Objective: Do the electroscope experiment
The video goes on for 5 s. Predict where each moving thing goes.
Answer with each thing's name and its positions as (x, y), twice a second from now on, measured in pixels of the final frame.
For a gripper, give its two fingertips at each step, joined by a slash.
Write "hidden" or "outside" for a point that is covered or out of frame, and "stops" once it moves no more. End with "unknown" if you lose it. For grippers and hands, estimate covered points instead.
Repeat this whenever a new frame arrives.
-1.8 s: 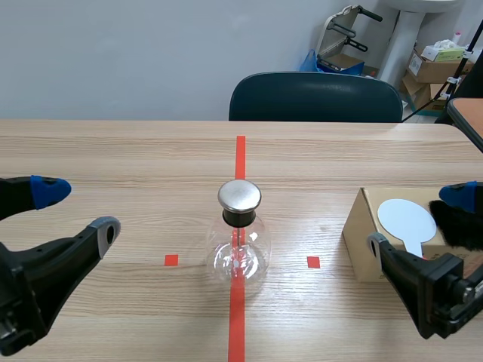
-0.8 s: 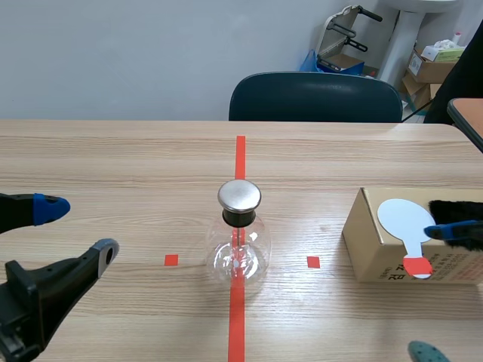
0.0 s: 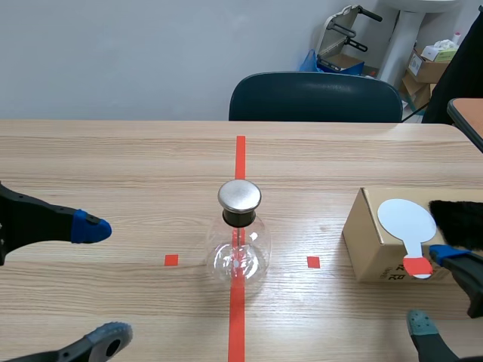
robot's left gripper: (109, 237)/(127, 321) (117, 247)/(121, 348) stops
robot's right gripper: (415, 318)/(438, 260) (407, 292)/(434, 236) (406, 287)/(433, 232) (404, 280)/(423, 240) (413, 262)/(413, 261) stops

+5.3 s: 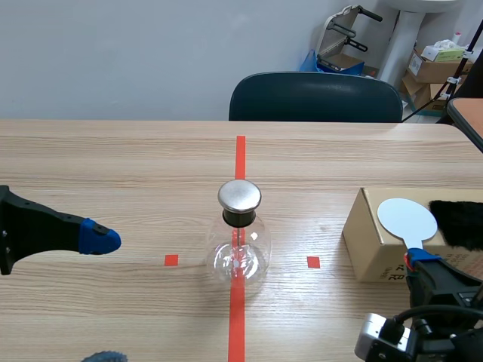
white plastic paddle with red tape: (410, 231) (410, 231) (410, 231) (410, 231) (397, 206) (375, 163) (353, 137) (337, 165) stops
robot's left gripper: (117, 247)/(121, 348) (117, 246)/(122, 345) (116, 246)/(122, 344) (113, 242)/(122, 294) (128, 259)/(136, 274) (153, 253)/(153, 253) (171, 254)/(171, 254) (191, 266)/(191, 266) (201, 253)/(201, 253) stops
robot's right gripper: (413, 262)/(413, 261) (413, 262)/(413, 261) (413, 262)/(413, 261) (413, 262)/(413, 261) (413, 257)/(413, 256) (410, 173)/(410, 172) (341, 173)/(341, 172) (333, 196)/(333, 195) stops

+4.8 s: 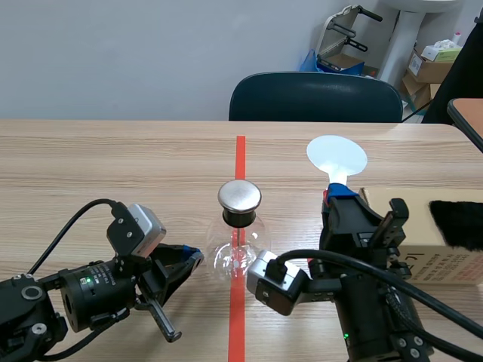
white plastic paddle with red tape: (337, 167) (337, 168) (337, 168) (337, 168) (337, 168) (338, 169) (335, 170) (306, 178) (253, 188) (262, 185) (272, 183)
robot's right gripper: (332, 197)/(333, 196) (332, 198)/(333, 197) (332, 198)/(333, 197) (332, 198)/(333, 197) (332, 198)/(333, 197) (332, 198)/(333, 197) (335, 201)/(335, 201) (301, 207)/(301, 206) (253, 224)/(253, 223) (246, 228)/(246, 227) (279, 213)/(279, 212)

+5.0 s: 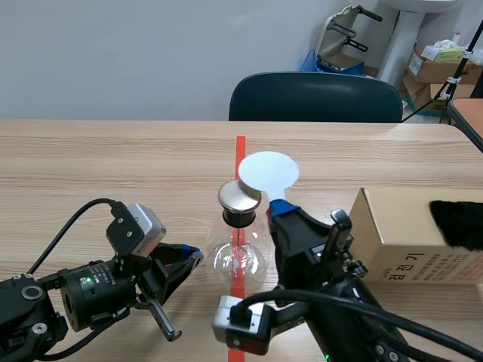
white plastic paddle with red tape: (272, 183) (329, 177) (331, 173) (251, 189) (239, 193) (260, 186) (349, 173) (355, 174) (355, 174) (355, 174) (362, 169)
robot's right gripper: (279, 213)/(279, 212) (355, 202)/(356, 201) (323, 203)/(323, 202) (256, 223)/(256, 222) (248, 227)/(248, 226) (268, 217)/(269, 216) (344, 202)/(344, 201) (348, 202)/(349, 201) (348, 202)/(349, 201) (348, 202)/(349, 201) (344, 202)/(344, 201)

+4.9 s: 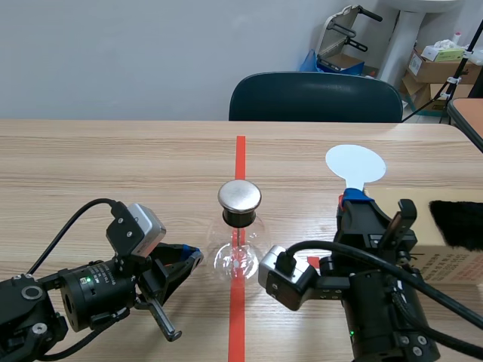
white plastic paddle with red tape: (355, 174) (391, 149) (480, 167) (481, 187) (481, 209) (480, 234) (481, 241) (481, 235) hidden hidden hidden
robot's left gripper: (200, 254)/(200, 254) (200, 253)/(200, 253) (176, 246)/(191, 275) (157, 297)/(179, 357) (143, 260)/(169, 311) (139, 253)/(169, 313) (134, 263)/(161, 329) (129, 274)/(153, 343) stops
robot's right gripper: (347, 202)/(348, 201) (385, 182)/(385, 181) outside outside outside outside outside (481, 298)/outside (481, 294)/(481, 293) (480, 292)/(480, 292) (474, 293)/(475, 292)

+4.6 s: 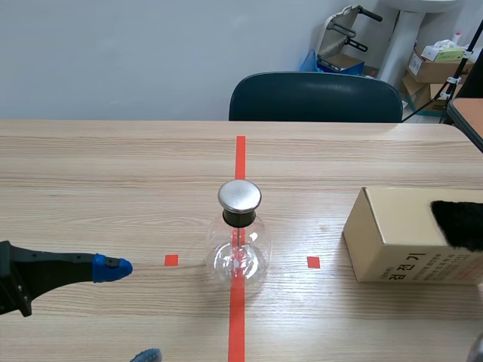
white plastic paddle with red tape: hidden hidden hidden (469, 244) hidden hidden hidden hidden (474, 242) (462, 249) (455, 252)
robot's right gripper: outside outside outside (481, 287)/(481, 286) (474, 289)/(475, 288) (458, 294)/(459, 293) (466, 291)/(467, 290) (474, 289)/(475, 288) outside outside outside

